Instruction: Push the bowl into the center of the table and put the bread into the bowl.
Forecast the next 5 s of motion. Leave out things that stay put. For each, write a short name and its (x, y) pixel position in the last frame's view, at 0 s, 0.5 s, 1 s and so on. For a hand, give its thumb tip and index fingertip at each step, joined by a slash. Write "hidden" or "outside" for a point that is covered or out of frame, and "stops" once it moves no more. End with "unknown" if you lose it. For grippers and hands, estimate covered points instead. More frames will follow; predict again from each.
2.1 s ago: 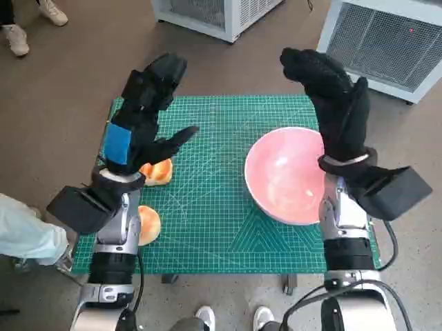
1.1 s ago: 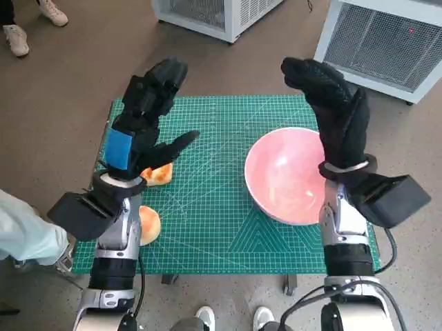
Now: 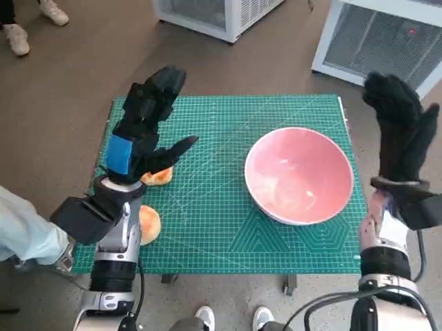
pink bowl: (298, 176) (298, 176) (298, 176) (289, 174) (268, 171) (250, 170) (242, 171) stops
hand on the left: (197, 138)/(183, 72) (198, 141)/(185, 75) (198, 143)/(185, 79) (198, 144)/(185, 80) (191, 143)/(178, 80) (185, 141)/(169, 77) (185, 140)/(167, 77) (185, 140)/(169, 78) (189, 140)/(174, 76) (198, 137)/(183, 72) (199, 139)/(188, 68)
hand on the right: (436, 105)/(371, 74) (429, 122)/(376, 100) (407, 134)/(369, 119) (380, 135)/(346, 125) (356, 124)/(324, 117) (339, 114)/(306, 107) (329, 110)/(297, 106) (336, 101)/(301, 95) (350, 88)/(301, 72) (352, 84)/(279, 60) (345, 90)/(270, 63)

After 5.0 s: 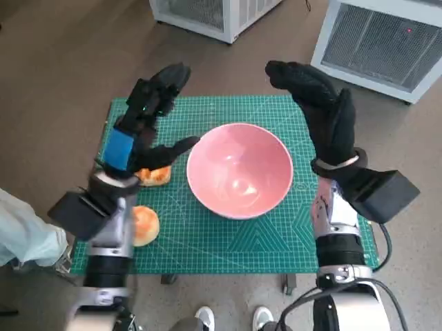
long striped bread: (146, 170) (146, 170) (146, 170) (146, 170) hidden hidden hidden (147, 142) (166, 129) (207, 143) (231, 159)
hand on the left: (199, 139)/(188, 68) (141, 145)/(141, 73) (133, 164)/(148, 106) (140, 178)/(162, 127) (145, 183)/(165, 140) (148, 181)/(161, 148) (150, 168)/(162, 134) (143, 157)/(166, 124) (161, 147)/(185, 109) (200, 161)/(230, 126) (222, 172)/(254, 142)
hand on the right: (345, 90)/(270, 63) (348, 89)/(273, 62) (346, 89)/(274, 64) (347, 88)/(275, 63) (351, 88)/(278, 62) (356, 88)/(281, 61) (354, 90)/(280, 65) (353, 93)/(278, 67) (356, 93)/(281, 66) (356, 94)/(281, 68) (358, 96)/(283, 69)

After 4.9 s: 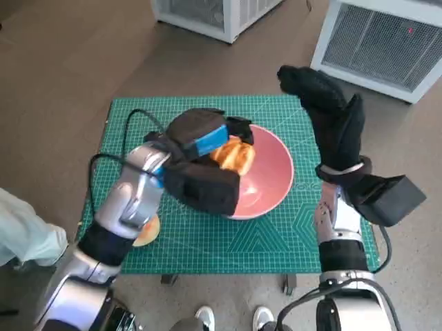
long striped bread: (229, 153) (242, 182) (247, 168) (232, 192) (240, 182) stops
round bread bun: (140, 225) (140, 225) (140, 225) (140, 225) (140, 225) (140, 225) (140, 225) (140, 225) (141, 220) (144, 195) (147, 170)
hand on the left: (221, 170)/(252, 140) (224, 183)/(260, 148) (212, 190)/(253, 132) (164, 196)/(213, 135) (125, 223)/(159, 152) (125, 231)/(161, 166) (124, 239)/(162, 179) (130, 243)/(165, 190) (137, 239)/(167, 193) (138, 214)/(168, 171) (140, 189)/(169, 150)
hand on the right: (358, 95)/(282, 68) (361, 99)/(287, 71) (364, 100)/(289, 70) (352, 112)/(278, 84) (354, 99)/(281, 72) (353, 99)/(280, 72) (351, 98)/(278, 72) (353, 98)/(279, 72) stops

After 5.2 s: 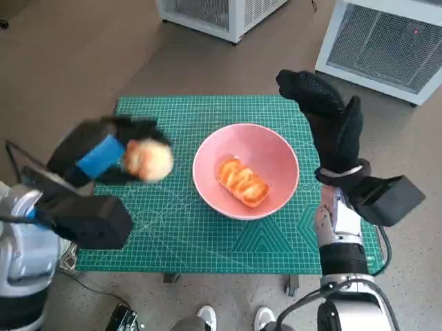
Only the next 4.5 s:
round bread bun: (148, 160) (194, 152) (233, 148) (245, 157) (255, 163) stops
hand on the left: (140, 179)/(169, 141) (185, 171)/(217, 137) (223, 166)/(256, 133) (232, 173)/(263, 128) (235, 176)/(262, 121) (218, 160)/(231, 102) (200, 144)/(200, 82) (188, 132)/(175, 67) (194, 135)/(178, 65) (198, 137)/(180, 64)
hand on the right: (356, 97)/(282, 72) (358, 97)/(284, 72) (361, 97)/(287, 72) (366, 98)/(291, 71) (370, 98)/(294, 70) (371, 94)/(293, 66) (372, 91)/(293, 62) (372, 87)/(292, 58) (372, 86)/(293, 56) (372, 84)/(294, 54)

